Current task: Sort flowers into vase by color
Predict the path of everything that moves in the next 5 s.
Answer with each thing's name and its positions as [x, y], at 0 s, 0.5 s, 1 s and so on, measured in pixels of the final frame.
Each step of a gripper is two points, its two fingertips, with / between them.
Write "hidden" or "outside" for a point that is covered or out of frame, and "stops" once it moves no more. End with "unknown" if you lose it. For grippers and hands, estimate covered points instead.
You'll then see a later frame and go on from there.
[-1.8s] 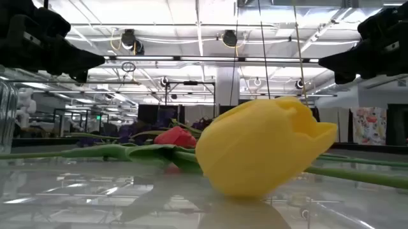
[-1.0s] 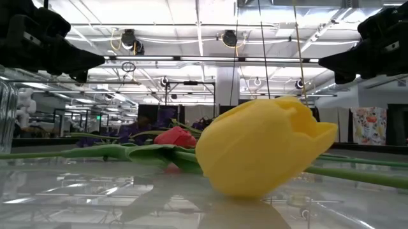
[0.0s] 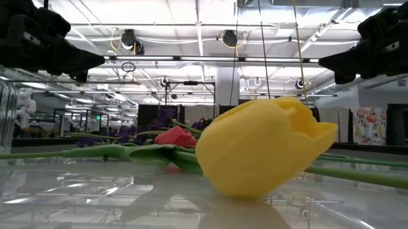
robot's right gripper: [318, 62]/[318, 62] [318, 62]/[318, 62] [318, 62]/[318, 62] [318, 62]/[318, 62] [318, 62]/[318, 62] [317, 62]/[317, 62] [317, 61]/[317, 61] [319, 27]/[319, 27] outside outside outside

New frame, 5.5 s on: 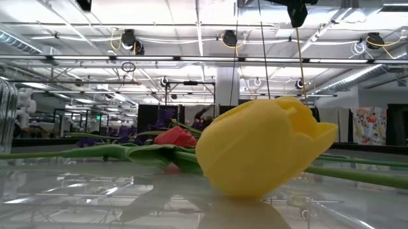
robot's left gripper: outside outside [161, 21]/[161, 21] [161, 21]/[161, 21] [167, 33]/[168, 30] stops
robot's right gripper: outside [261, 1]/[261, 1] [235, 33]/[235, 33] [229, 38]/[229, 38] [237, 52]/[237, 52] [224, 85]/[224, 86] [226, 119]/[231, 120] [230, 129]/[237, 127] [232, 143]/[240, 141] [235, 142]/[238, 142] [230, 121]/[230, 121]

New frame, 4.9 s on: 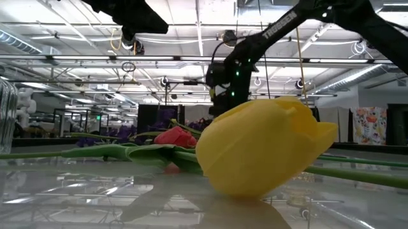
robot's left gripper: [168, 32]/[168, 28] [167, 32]/[168, 29] [168, 31]/[168, 27] outside outside outside outside outside outside outside outside
robot's right gripper: [232, 132]/[233, 132] [224, 56]/[224, 56] outside outside outside outside outside outside outside outside outside

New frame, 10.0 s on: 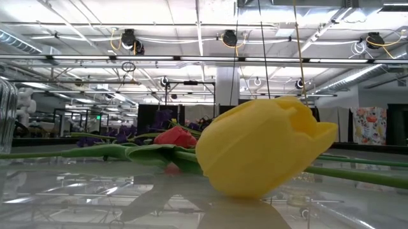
red tulip: [110, 149] [110, 149] [110, 149] [110, 149] [110, 149] [110, 149] [110, 149] [110, 149] [115, 144] [121, 120] [121, 81]
yellow tulip: [247, 149] [247, 149] [247, 149] [247, 149] [247, 149] [247, 149] [247, 149] [247, 149] [249, 149] [258, 149] [266, 150]
robot's left gripper: outside outside outside [157, 62]/[157, 44] [157, 84]/[156, 68] [146, 116]/[143, 108] [120, 129]/[111, 130] [94, 145]/[78, 148] [89, 157]/[83, 159] [99, 121]/[99, 121] [121, 73]/[120, 72]

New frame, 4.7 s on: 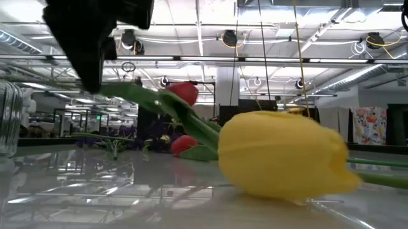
red tulip: [120, 92] [121, 75] [116, 58] [124, 56] [157, 31] hidden hidden hidden hidden hidden hidden
yellow tulip: [268, 149] [266, 151] [227, 148] [220, 148] stops
robot's left gripper: [100, 89]/[100, 89] [114, 72]/[114, 72] [91, 47]/[91, 46] [131, 60]/[130, 60] [188, 18]/[188, 18] outside outside outside outside outside outside

